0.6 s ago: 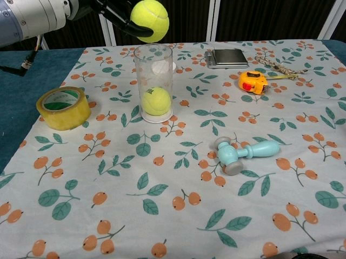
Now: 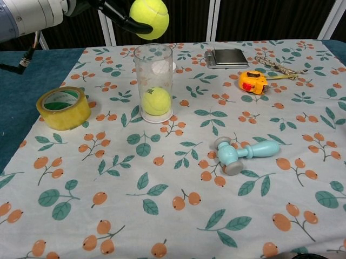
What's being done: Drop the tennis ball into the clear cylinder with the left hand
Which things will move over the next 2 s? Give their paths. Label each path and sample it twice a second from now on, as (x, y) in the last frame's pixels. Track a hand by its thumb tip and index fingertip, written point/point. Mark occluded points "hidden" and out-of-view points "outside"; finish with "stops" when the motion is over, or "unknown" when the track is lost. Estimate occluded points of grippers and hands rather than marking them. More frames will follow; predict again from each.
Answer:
yellow tennis ball: (149, 18) (149, 20) (153, 77) stops
black robot hand: (151, 30)/(155, 10) (152, 31)/(155, 12) (143, 53)/(157, 12) (123, 35)/(135, 1) outside

